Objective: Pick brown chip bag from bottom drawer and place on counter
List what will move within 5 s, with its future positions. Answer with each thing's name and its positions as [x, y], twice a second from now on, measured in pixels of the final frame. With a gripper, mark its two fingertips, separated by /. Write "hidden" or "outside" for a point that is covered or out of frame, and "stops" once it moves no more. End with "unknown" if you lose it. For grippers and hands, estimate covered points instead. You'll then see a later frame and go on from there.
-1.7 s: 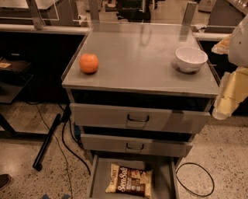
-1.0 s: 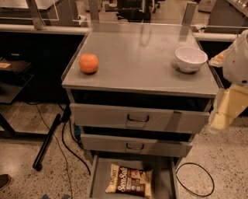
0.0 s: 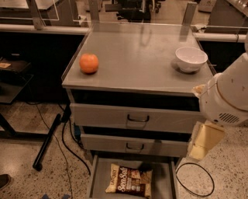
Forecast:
robot gripper: [192, 159]/[193, 90] [181, 174]/[184, 109] [170, 187]/[175, 127] [166, 188]/[173, 132] [162, 188]/[171, 137] [163, 188]/[173, 144] [161, 190]/[170, 150] [158, 193]/[166, 155] [155, 195]/[163, 158] [151, 196]/[157, 162] [149, 197]/[155, 164]

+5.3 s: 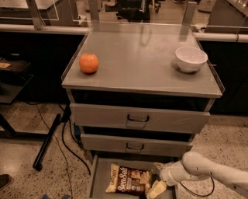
robot gripper: [149, 197]/[155, 164] [140, 197]/[149, 167] [138, 197]/[148, 168] [137, 197]/[147, 168] [135, 196]/[146, 168] [134, 196]/[145, 168] [134, 196]/[145, 168] [134, 192]/[143, 171] [134, 190]/[142, 173] [133, 189]/[141, 174] [133, 189]/[140, 175]

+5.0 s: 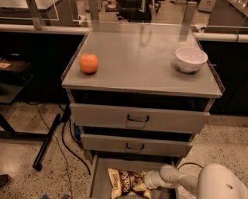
brown chip bag: [130, 184] [131, 182] [135, 178] [139, 175] [143, 176] [148, 178] [154, 185] [157, 182] [160, 180] [163, 176] [166, 171]
robot gripper: [133, 189]/[140, 175] [135, 187]/[141, 174] [139, 182]/[145, 170] [143, 180]/[149, 167] [148, 181]/[154, 169] [153, 184]/[159, 172] [158, 192]/[166, 179] [162, 190]/[170, 176] [166, 189]/[173, 175] [169, 186]/[177, 172] [172, 181]/[181, 166]

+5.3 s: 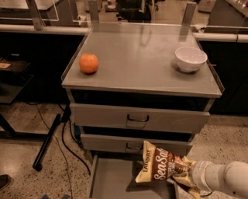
brown chip bag: [168, 168] [175, 161] [179, 158] [180, 148] [183, 131] [183, 130] [176, 117] [166, 100] [164, 96] [155, 78] [143, 71]
robot gripper: [173, 177]/[183, 162] [181, 172]/[192, 156] [185, 169]/[198, 152] [186, 160]/[201, 144] [189, 146]/[207, 128] [189, 146]/[208, 128] [183, 132]/[202, 114] [175, 116]/[195, 97] [173, 112]/[192, 92] [164, 93]/[182, 75] [153, 86]/[170, 66]

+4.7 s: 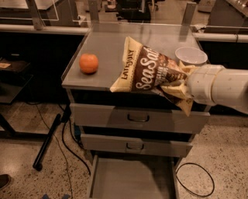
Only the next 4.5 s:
brown chip bag: [152, 72] [143, 70] [141, 66] [135, 59] [133, 55] [134, 52] [134, 53] [134, 55] [134, 56] [134, 53]
robot gripper: [161, 87]/[179, 69] [152, 84]/[169, 65] [150, 80]/[167, 61] [142, 71]/[157, 53] [139, 65]/[153, 49] [140, 62]/[153, 46] [140, 61]/[153, 47] [139, 64]/[152, 49] [139, 65]/[152, 50] [137, 68]/[152, 47]

